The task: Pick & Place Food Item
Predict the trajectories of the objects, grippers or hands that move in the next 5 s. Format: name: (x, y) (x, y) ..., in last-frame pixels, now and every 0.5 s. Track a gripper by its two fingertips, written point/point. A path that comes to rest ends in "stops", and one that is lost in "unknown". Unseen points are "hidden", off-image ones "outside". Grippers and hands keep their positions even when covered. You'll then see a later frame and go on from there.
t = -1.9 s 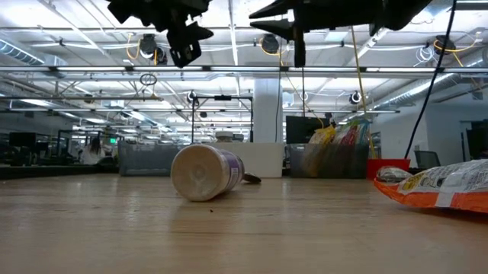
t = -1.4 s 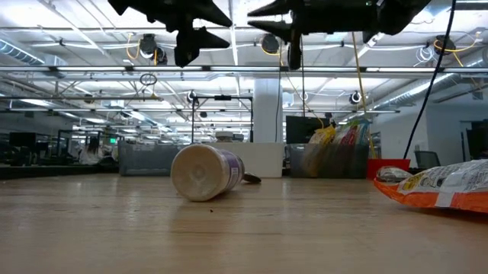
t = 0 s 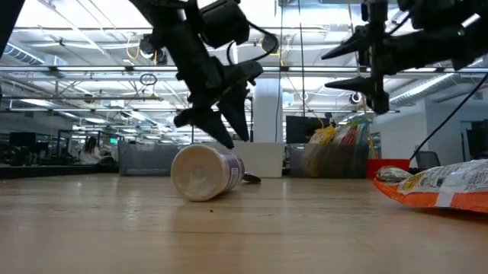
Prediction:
metal spoon with pale handle: (217, 180) (217, 180) (217, 180) (217, 180) (214, 180) (210, 180) (239, 135) hidden hidden hidden hidden
robot's left gripper: (231, 148)/(244, 140) (234, 152)/(248, 146) (231, 169)/(247, 167) (229, 171)/(245, 170) (225, 181)/(242, 180) (228, 186)/(229, 186) (256, 140)/(258, 139) (289, 15)/(290, 14) outside outside outside
robot's right gripper: (321, 60)/(324, 85) (324, 63)/(326, 88) (324, 60)/(326, 85) (324, 60)/(326, 84) (324, 59)/(326, 84) (324, 58)/(326, 83) (326, 55)/(326, 81) (333, 17)/(327, 47) outside/(332, 1) outside outside

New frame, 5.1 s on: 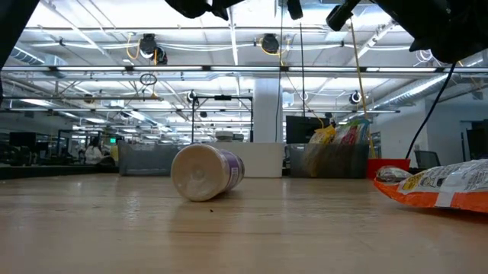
metal spoon with pale handle: hidden hidden hidden hidden hidden (332, 19) (324, 45) (313, 38) (306, 32) (303, 30) (303, 30)
robot's left gripper: outside outside outside outside outside (282, 18)/(289, 6) (275, 7)/(282, 6) (287, 24)/(293, 26) (277, 29)/(283, 34) (277, 32)/(279, 34) (278, 34)/(280, 35)
robot's right gripper: outside outside outside outside outside (312, 19)/(311, 21) (313, 46)/(313, 48) (302, 36)/(302, 38) (297, 30)/(297, 31) stops

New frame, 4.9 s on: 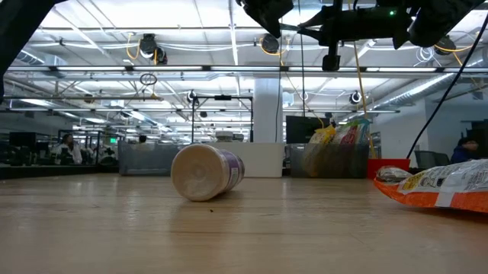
metal spoon with pale handle: (303, 30) (303, 29) (298, 22) (280, 11) (276, 5) (277, 3) (275, 8) (273, 15) (271, 20) (270, 23) (267, 29)
robot's left gripper: (278, 33)/(279, 35) (279, 33)/(281, 34) (277, 32)/(278, 32) (260, 21)/(262, 20) (249, 11)/(251, 9) (245, 9)/(246, 6) (244, 10)/(245, 8) (241, 31)/(243, 26) (247, 34)/(248, 33) (249, 36)/(249, 37) (251, 25)/(251, 28)
robot's right gripper: (297, 29)/(297, 30) (297, 27)/(297, 29) (296, 16)/(295, 24) (296, 1)/(293, 19) (297, 4)/(294, 24) outside/(307, 15) (310, 5)/(309, 10) (306, 18)/(306, 18) (305, 29)/(305, 29) (304, 34)/(304, 34) (299, 48)/(299, 48)

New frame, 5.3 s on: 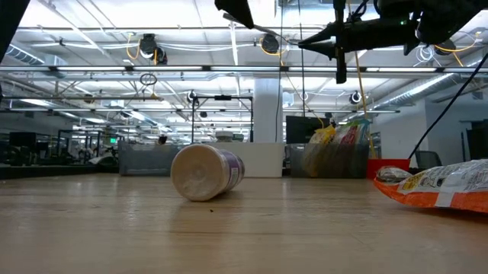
metal spoon with pale handle: (265, 30) (266, 29) (266, 27) (264, 25) (250, 24) (236, 22) (219, 22) (194, 40) (169, 80) (161, 113) (159, 133)
robot's left gripper: (252, 25)/(252, 27) (257, 32)/(257, 35) (259, 31)/(259, 33) (259, 32)/(260, 33) (260, 32)/(260, 33) (248, 27)/(248, 28) (217, 27)/(218, 26) (202, 45)/(204, 44) (168, 86)/(169, 85) (164, 123)/(165, 122) (161, 141)/(162, 141)
robot's right gripper: (299, 45)/(299, 45) (297, 41)/(297, 41) (297, 41)/(297, 41) (297, 40)/(297, 40) (297, 35)/(297, 38) (301, 17)/(300, 32) (309, 17)/(309, 32) (310, 23)/(310, 38) (306, 45)/(309, 59) (299, 63)/(303, 76) (299, 66)/(304, 78)

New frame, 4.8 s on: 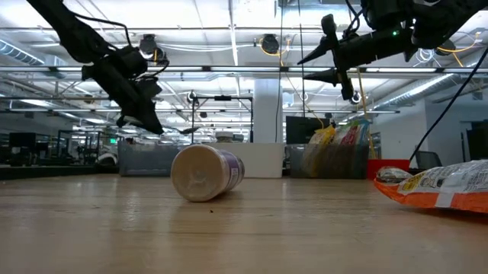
metal spoon with pale handle: (161, 126) (156, 142) (155, 154) (156, 163) (156, 168) stops
robot's left gripper: (163, 133)/(164, 132) (160, 149)/(161, 149) (157, 163)/(158, 163) (158, 168)/(159, 167) (157, 166)/(162, 165) (183, 94)/(189, 91) (178, 9)/(183, 2) (166, 28)/(170, 16) (214, 6)/outside outside outside
robot's right gripper: (298, 64)/(302, 77) (301, 68)/(305, 79) (299, 67)/(304, 79) (299, 67)/(303, 78) (300, 67)/(303, 78) (300, 67)/(303, 78) (297, 66)/(301, 77) (296, 73)/(302, 85) (285, 59)/(289, 73) outside/(302, 8) outside

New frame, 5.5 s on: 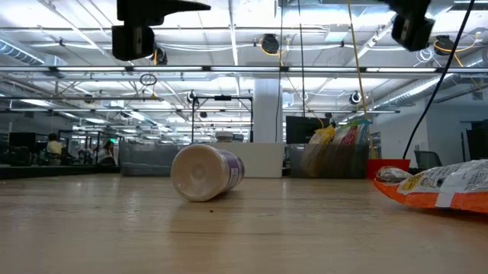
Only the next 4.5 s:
robot's left gripper: (206, 7)/outside (233, 35)/(238, 10) (232, 72)/(239, 44) (229, 74)/(242, 30) (213, 44)/outside (188, 40)/outside (181, 114)/(224, 91) (173, 141)/(218, 123) (172, 157)/(219, 140) (169, 175)/(219, 160)
robot's right gripper: outside (305, 25)/(309, 43) (300, 34)/(305, 51) (296, 30)/(299, 50) (312, 9)/(310, 34) (342, 1)/(337, 31) outside/(348, 27) outside/(353, 31) stops

